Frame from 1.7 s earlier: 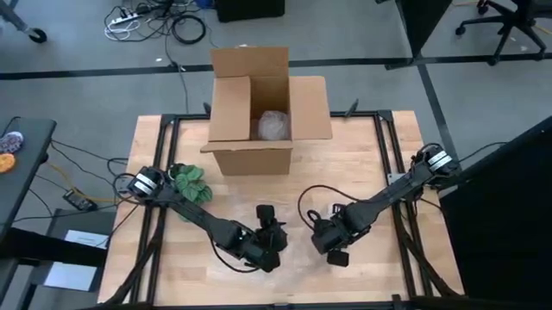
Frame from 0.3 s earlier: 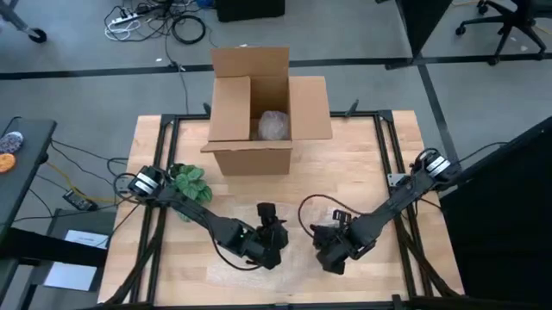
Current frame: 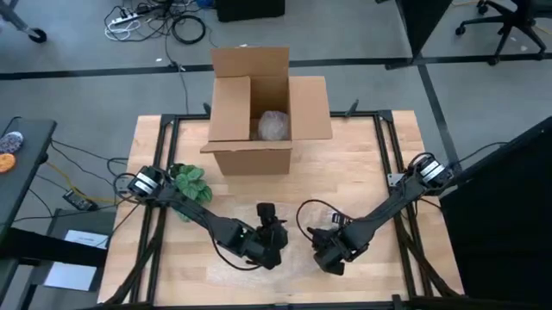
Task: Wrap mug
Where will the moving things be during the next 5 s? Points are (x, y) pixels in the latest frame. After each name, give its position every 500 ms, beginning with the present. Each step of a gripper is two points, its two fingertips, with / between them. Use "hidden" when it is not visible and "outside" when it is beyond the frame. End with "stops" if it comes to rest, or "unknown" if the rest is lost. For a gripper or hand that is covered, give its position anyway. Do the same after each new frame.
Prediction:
left gripper: (287, 221)/(286, 223) (287, 221)/(286, 223) (287, 221)/(286, 223) (287, 222)/(286, 224) (287, 223)/(286, 225) (285, 223)/(285, 233) (279, 241)/(276, 253) (281, 241)/(280, 252) (282, 241)/(280, 252) (279, 236)/(277, 244) (272, 227)/(271, 230)
right gripper: (307, 230)/(308, 227) (311, 227)/(312, 225) (314, 225)/(315, 222) (315, 225)/(316, 222) (315, 225)/(316, 222) (318, 225)/(319, 222) (332, 228)/(334, 225) (322, 214)/(324, 212) (315, 210)/(317, 207) (317, 218)/(319, 216) (318, 221)/(320, 219)

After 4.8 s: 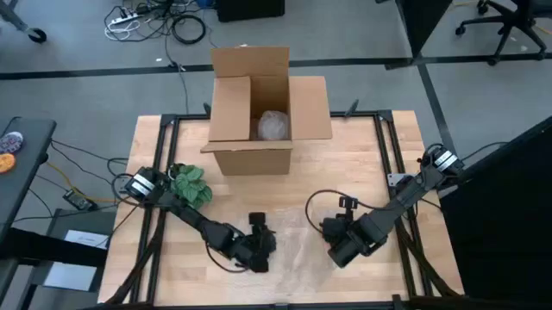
clear bubble wrap sheet: (281, 248) (279, 241) (276, 234) (274, 229) (275, 228) (277, 226) (278, 225) (278, 225) (273, 228) stops
left gripper: (276, 231)/(275, 234) (267, 223)/(266, 226) (257, 215)/(258, 218) (251, 210)/(253, 215) (250, 211)/(253, 219) (279, 226)/(280, 237) (298, 227)/(298, 238) (300, 215)/(302, 225) (298, 208)/(300, 219) (294, 206)/(297, 218) (291, 208)/(293, 218)
right gripper: (319, 226)/(321, 223) (317, 216)/(319, 214) (314, 206)/(317, 204) (315, 202)/(320, 200) (319, 207)/(332, 204) (333, 216)/(342, 207) (338, 220)/(345, 208) (334, 219)/(340, 207) (320, 219)/(326, 206) (314, 217)/(321, 200) (313, 213)/(319, 193)

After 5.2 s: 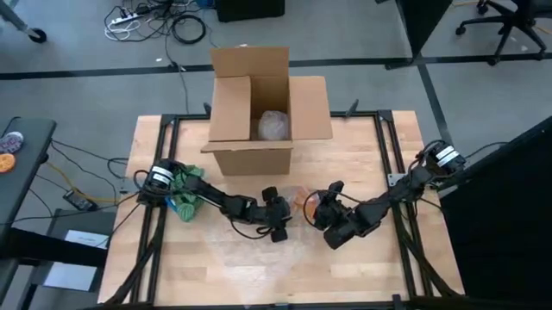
orange mug: (307, 201) (305, 197) (303, 194) (297, 193) (288, 202) (284, 203) stops
clear bubble wrap sheet: (270, 229) (269, 228) (267, 227) (264, 230) (261, 237) (260, 240) stops
left gripper: (291, 208)/(292, 218) (285, 218)/(287, 229) (282, 221)/(284, 231) (282, 230)/(284, 240) (279, 237)/(281, 246) (277, 238)/(278, 249) (274, 239)/(275, 250) (273, 232)/(274, 244) (273, 213)/(276, 225) (273, 205)/(277, 216) (273, 206)/(276, 216)
right gripper: (313, 212)/(318, 192) (308, 206)/(313, 188) (306, 203)/(311, 187) (300, 202)/(307, 183) (293, 207)/(299, 189) (289, 209)/(295, 191) (286, 210)/(291, 192) (283, 212)/(287, 194) (280, 217)/(284, 200) (283, 224)/(286, 211) (295, 226)/(298, 215)

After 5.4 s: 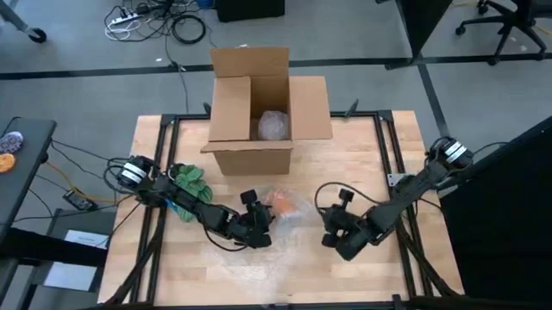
clear bubble wrap sheet: (261, 242) (258, 242) (258, 241) (258, 240) (260, 238) (262, 236) (275, 242) (286, 250) stops
left gripper: (273, 206)/(276, 217) (273, 207)/(276, 218) (273, 209)/(276, 220) (273, 207)/(276, 218) (271, 195)/(273, 204) (269, 184)/(271, 190) (273, 195)/(275, 201) (284, 213)/(286, 218) (289, 215)/(290, 221) (283, 212)/(285, 219) (277, 209)/(280, 217)
right gripper: (318, 212)/(319, 208) (290, 223)/(291, 221) (283, 220)/(284, 217) (284, 215)/(285, 213) (283, 211)/(284, 209) (282, 207)/(283, 205) (277, 208)/(277, 206) (269, 211)/(270, 208) stops

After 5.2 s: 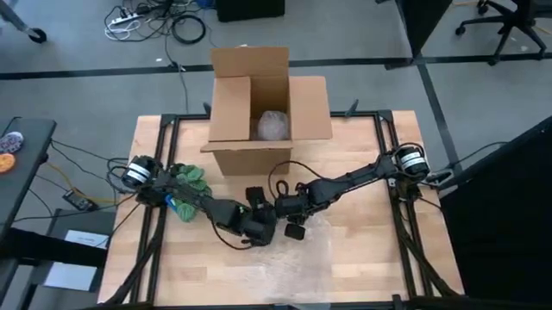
clear bubble wrap sheet: (288, 252) (285, 252) (285, 252) (285, 252) (282, 251) (279, 251) (279, 251) (278, 251) (271, 249) (264, 247) (260, 247)
left gripper: (275, 208)/(278, 216) (275, 210)/(279, 230) (276, 216)/(279, 237) (265, 204)/(269, 224) (255, 196)/(260, 215) stops

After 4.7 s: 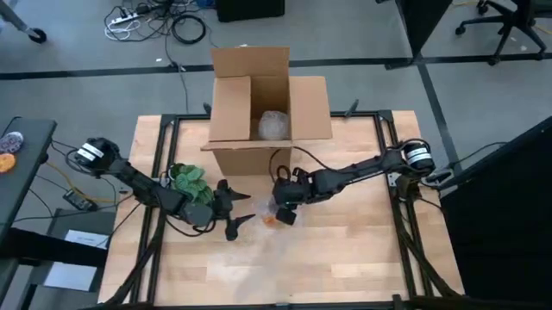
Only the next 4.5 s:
orange mug: (273, 215) (272, 219) (271, 220) (273, 222) (274, 222) (275, 223) (278, 226) hidden (277, 225) (278, 225)
right gripper: (272, 195)/(273, 193) (273, 203)/(274, 200) (270, 202)/(271, 200) (274, 201)/(275, 198) (270, 205)/(271, 203) (268, 209)/(269, 207) (271, 211)/(272, 208) (272, 224)/(272, 216) (265, 218)/(265, 208) (271, 215)/(271, 203)

